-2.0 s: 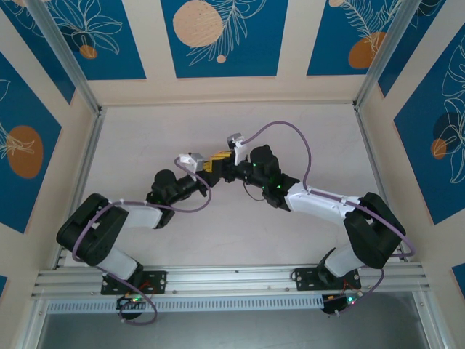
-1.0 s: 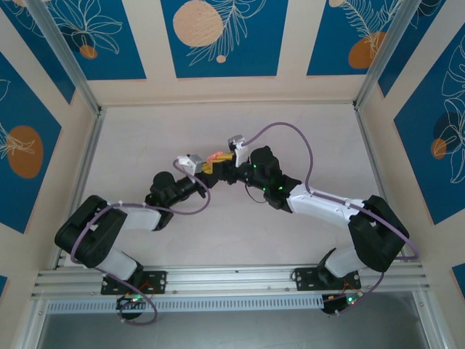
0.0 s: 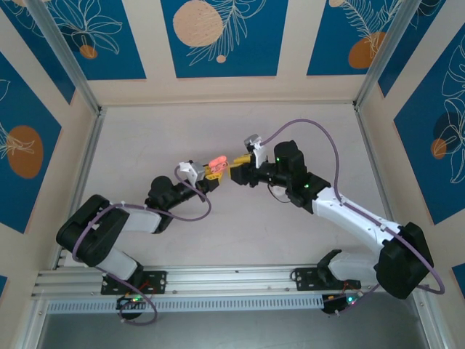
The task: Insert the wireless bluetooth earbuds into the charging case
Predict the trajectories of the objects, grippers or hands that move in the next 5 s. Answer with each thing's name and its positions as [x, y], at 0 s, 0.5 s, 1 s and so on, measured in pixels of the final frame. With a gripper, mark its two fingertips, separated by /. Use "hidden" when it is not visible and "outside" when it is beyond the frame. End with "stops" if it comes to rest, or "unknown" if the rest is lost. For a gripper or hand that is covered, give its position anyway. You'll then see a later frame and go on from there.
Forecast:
robot's right gripper: [227, 168]/[234, 162] [236, 178]/[238, 164] [224, 174]/[223, 163] [219, 178]/[217, 171] [219, 179]/[216, 171] [218, 178]/[215, 170] [218, 177]/[216, 174] [218, 173]/[217, 171] [218, 174]/[217, 172] [214, 170]/[214, 169] [214, 170]/[214, 168]

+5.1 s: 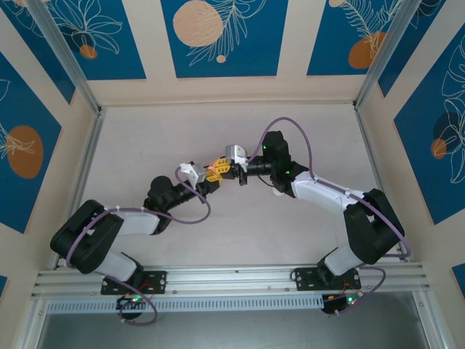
pink earbud charging case: [219, 167] [219, 167] [219, 168] [219, 169] [220, 169] [220, 169] [220, 170] [220, 170] [222, 170] [224, 170] [227, 174]
robot's right gripper: [213, 169]/[214, 167] [216, 170]/[216, 169] [216, 172]/[216, 170] [215, 174]/[215, 173] [219, 177]/[219, 174] [220, 177]/[220, 173] [220, 176]/[221, 172] [220, 176]/[221, 171] [221, 175]/[222, 169] [225, 174]/[227, 165] [242, 180]/[244, 162]

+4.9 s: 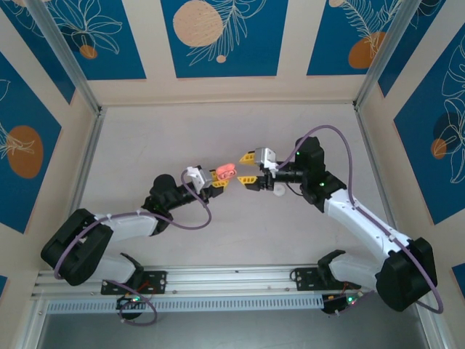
pink earbud charging case: [226, 172] [230, 179] [232, 181] [233, 181] [234, 179] [242, 180] [253, 181] [264, 183] [262, 187] [261, 191] [259, 193]
robot's left gripper: [226, 176]/[228, 180] [230, 182]/[231, 186] [233, 185]/[234, 190] [233, 187]/[234, 191] [233, 183]/[234, 187] [240, 176]/[243, 178] [259, 182]/[262, 182] [265, 187]/[268, 186] [266, 191]/[269, 190] [264, 195]/[267, 194] [256, 197]/[263, 194]
robot's right gripper: [238, 177]/[240, 162] [246, 186]/[248, 165] [241, 188]/[240, 169] [241, 193]/[238, 178] [251, 191]/[250, 178] [272, 166]/[277, 161] [288, 168]/[294, 170] [293, 176]/[299, 178] [296, 179]/[302, 181] stops

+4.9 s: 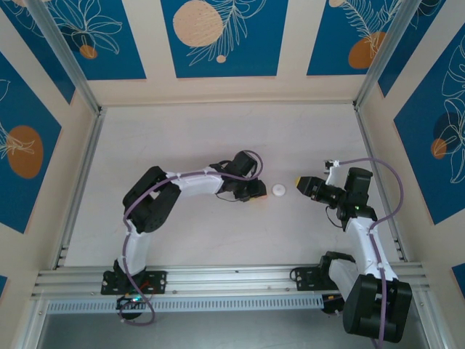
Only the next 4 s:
robot's left gripper: [258, 197]/[264, 195] [244, 193]/[254, 190] [196, 162]/[209, 161] [136, 170]/[165, 169] [140, 172]/[166, 174] [130, 162]/[155, 161] [135, 166]/[160, 167] stops
robot's right gripper: [296, 180]/[302, 182] [296, 182]/[302, 184] [302, 178]/[310, 180] [305, 166]/[324, 170] [297, 173]/[320, 172] [297, 166]/[319, 165] [290, 165]/[311, 162] stops

